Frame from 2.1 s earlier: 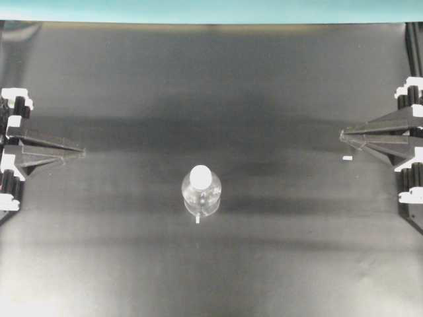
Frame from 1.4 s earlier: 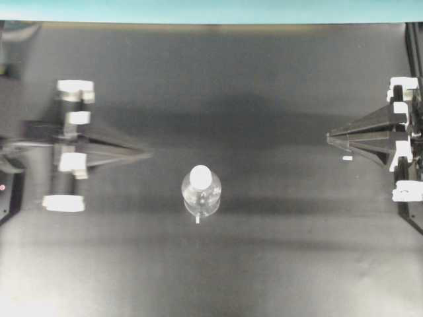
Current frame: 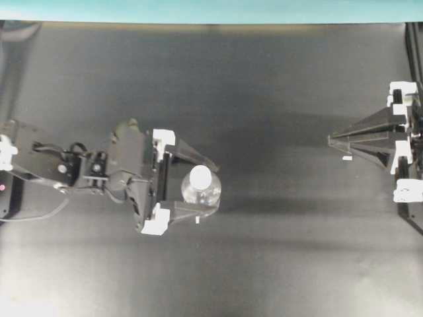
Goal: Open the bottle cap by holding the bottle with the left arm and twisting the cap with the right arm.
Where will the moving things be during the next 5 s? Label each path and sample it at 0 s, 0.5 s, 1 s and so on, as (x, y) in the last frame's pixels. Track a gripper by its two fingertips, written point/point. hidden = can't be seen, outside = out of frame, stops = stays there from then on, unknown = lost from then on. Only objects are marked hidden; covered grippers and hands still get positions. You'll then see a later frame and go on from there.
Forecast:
robot's left gripper: (225, 157)/(221, 206) (225, 167)/(223, 212) (227, 172)/(225, 214) (225, 175)/(224, 217) (223, 177)/(222, 218) (221, 181)/(220, 217) (222, 182)/(220, 216) stops
robot's right gripper: (335, 145)/(335, 138) (335, 145)/(335, 139) (334, 147)/(334, 141) (335, 146)/(335, 141) (335, 146)/(335, 141) (335, 149)/(335, 143) (328, 164)/(329, 139) (275, 168)/(293, 133) (225, 187)/(240, 142) (207, 197)/(210, 149) (194, 204)/(198, 159)

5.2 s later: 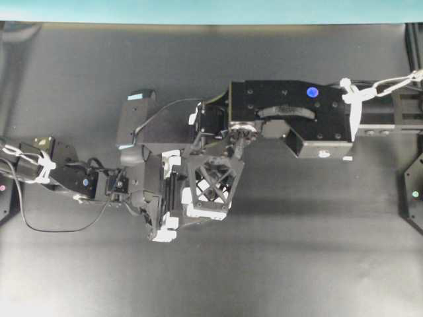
robot's right gripper: (197, 203)/(201, 161) (197, 195)/(199, 171) (210, 194)/(195, 173) (216, 193)/(198, 175) (217, 199)/(197, 175) (183, 199)/(171, 144) (183, 201)/(212, 158) (182, 204)/(215, 171) (193, 197)/(211, 179) (198, 199)/(209, 176) (210, 201)/(205, 176)

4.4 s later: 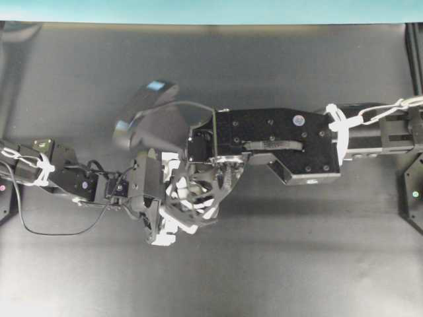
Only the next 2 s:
robot's right gripper: (197, 198)/(210, 177) (209, 200)/(206, 175) (208, 199)/(193, 179) (212, 197)/(190, 183) (215, 196)/(195, 180)

